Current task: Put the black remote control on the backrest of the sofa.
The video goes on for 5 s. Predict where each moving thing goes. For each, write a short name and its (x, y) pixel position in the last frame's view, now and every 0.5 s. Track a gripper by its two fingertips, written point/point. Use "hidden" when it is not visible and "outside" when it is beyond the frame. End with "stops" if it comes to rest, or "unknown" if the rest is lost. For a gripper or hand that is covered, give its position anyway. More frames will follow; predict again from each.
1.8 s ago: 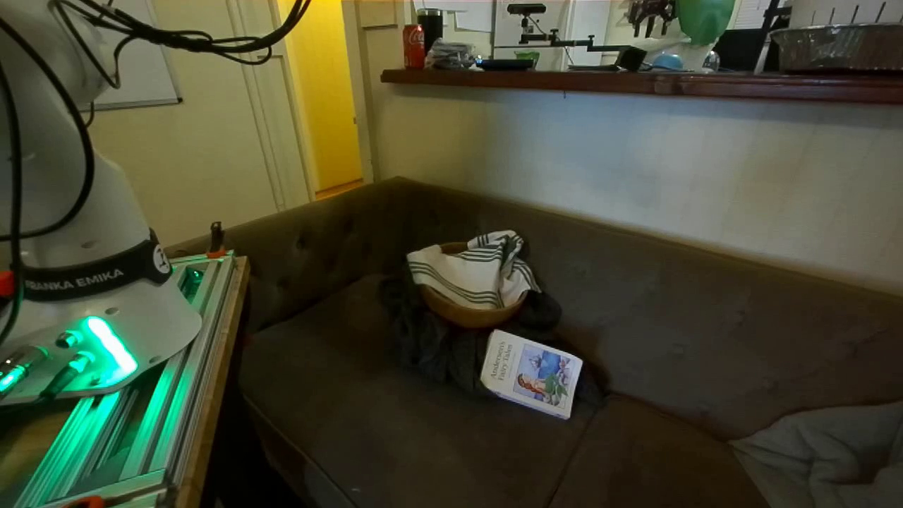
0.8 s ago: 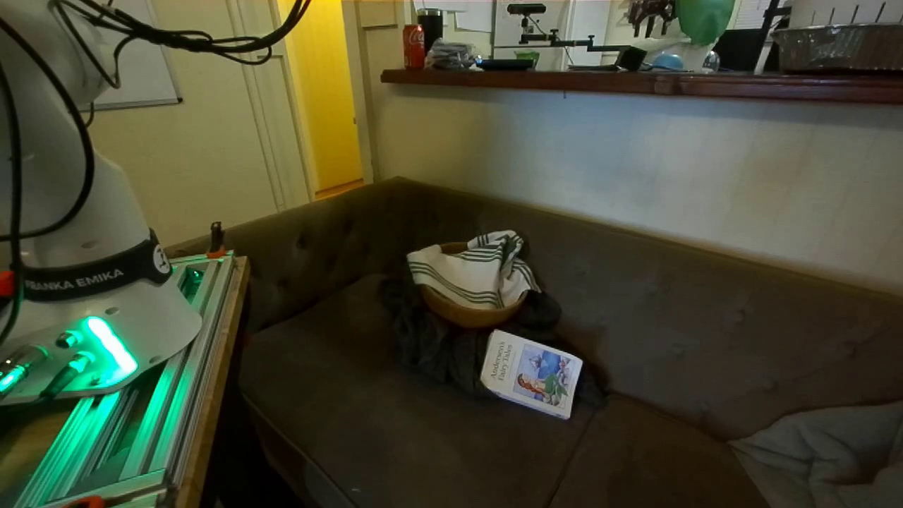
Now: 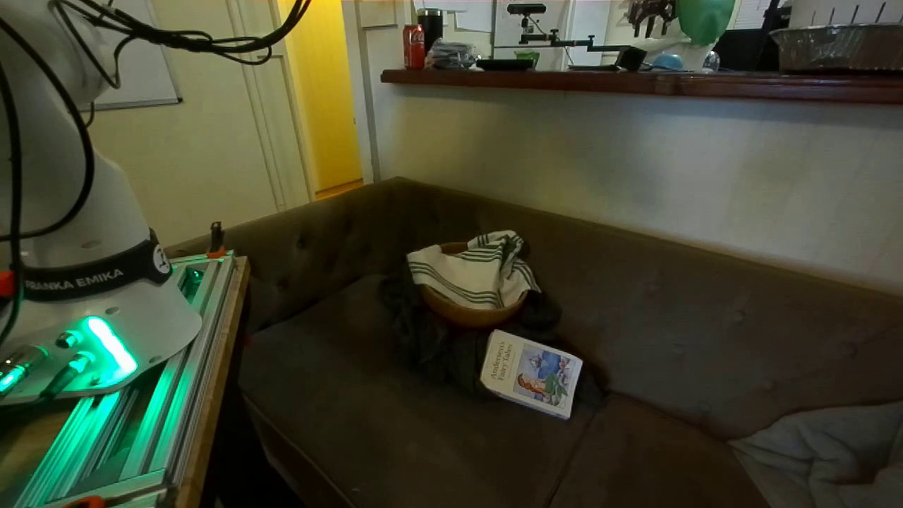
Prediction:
gripper: outside outside outside outside outside outside outside (484, 1)/outside (500, 11)/(482, 8) (498, 18)/(481, 14) (491, 39)/(473, 35)

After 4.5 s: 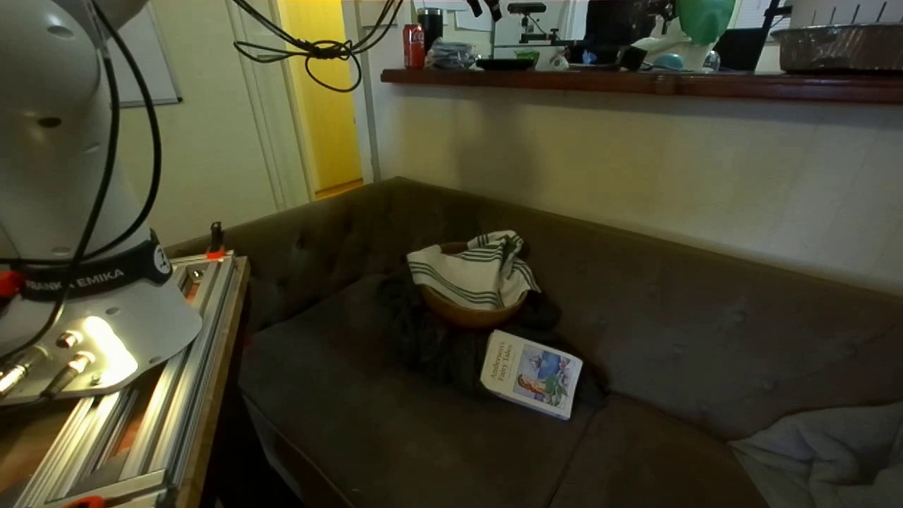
gripper: (498, 18)/(481, 15) (491, 42)/(473, 37) (495, 53)/(476, 51) (490, 55)/(470, 58) (486, 59)/(467, 65) (488, 52)/(470, 58) (491, 52)/(473, 57) (498, 55)/(480, 60) (507, 51)/(492, 58) (513, 37)/(503, 45) (492, 49)/(479, 51)

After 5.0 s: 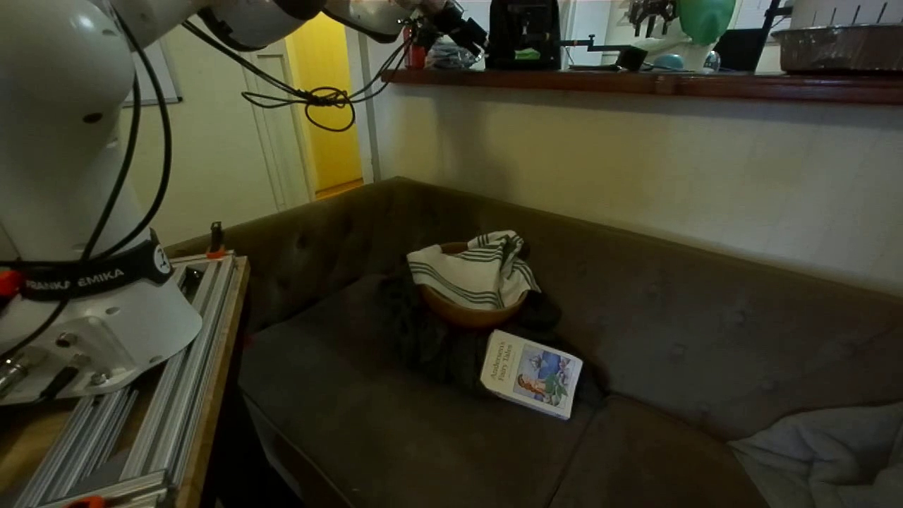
gripper: (492, 49)/(479, 51) (497, 62)/(484, 63) (518, 55)/(509, 54) (511, 58)/(502, 59) (515, 24)/(505, 25) (517, 18)/(500, 21) (522, 25)/(500, 26) (523, 49)/(500, 49) (523, 54)/(499, 52) (526, 52)/(501, 50) (531, 60)/(505, 59)

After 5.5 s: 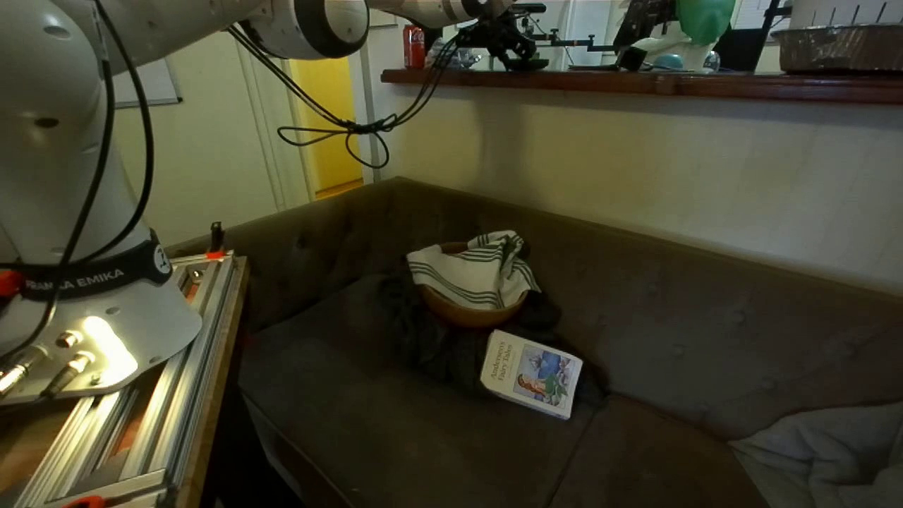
black remote control: (526, 64) hidden hidden hidden hidden (616, 62) (632, 80) (649, 98) (704, 132) (780, 188) (801, 247)
gripper: (529, 67)/(510, 66) (533, 55)/(517, 54) outside outside (600, 28)/(604, 26) (570, 71)/(586, 73) (564, 87)/(581, 89) (581, 92)/(596, 94) (672, 109)/(684, 112) (737, 179)/(737, 175) (762, 239)/(757, 239)

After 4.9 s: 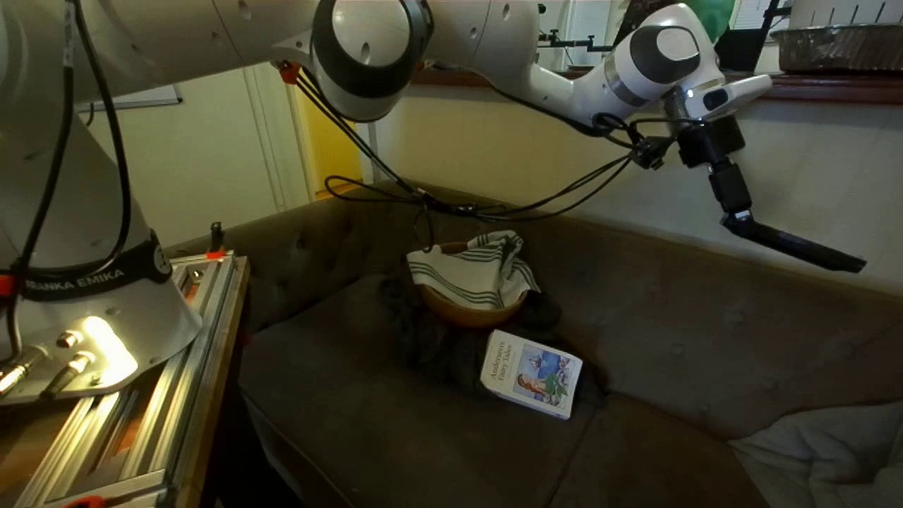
black remote control: (794, 246) (817, 251) (820, 244) (780, 249) (755, 251) (736, 242) (724, 240) (717, 244) (711, 245) (696, 237) (692, 236)
gripper: (751, 232)/(747, 230) (766, 239)/(763, 240) (775, 243)/(763, 235) (756, 256)/(739, 240) (725, 262)/(712, 252) (704, 244)/(692, 237) (696, 245)/(681, 238) (697, 252)/(678, 244) (692, 255)/(673, 247) (681, 246)/(661, 238) (671, 246)/(652, 237)

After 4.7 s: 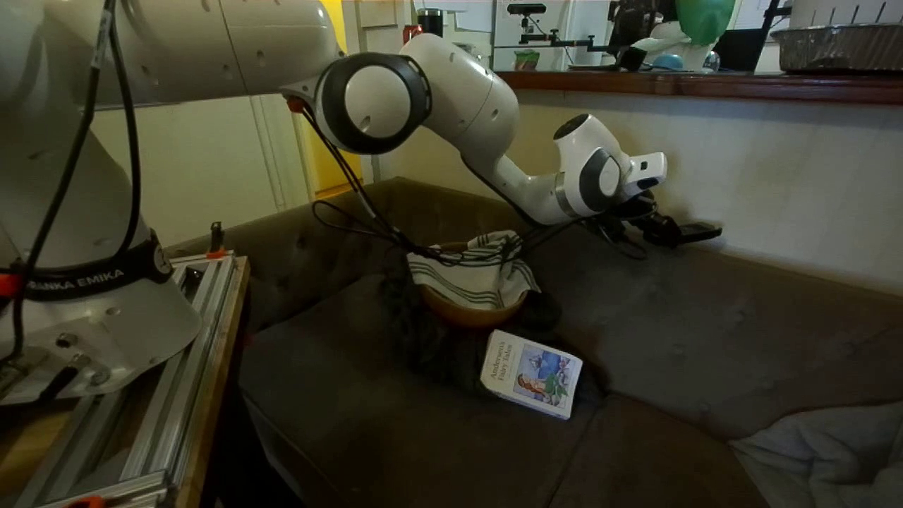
gripper: (674, 244)/(654, 236) (677, 249)/(658, 241) (679, 257)/(660, 248) (680, 256)/(660, 247) (672, 251)/(652, 243) (672, 250)/(645, 240) (671, 252)/(641, 241) (670, 254)/(639, 243) (679, 254)/(646, 244) (679, 236)/(643, 226) (678, 223)/(639, 214)

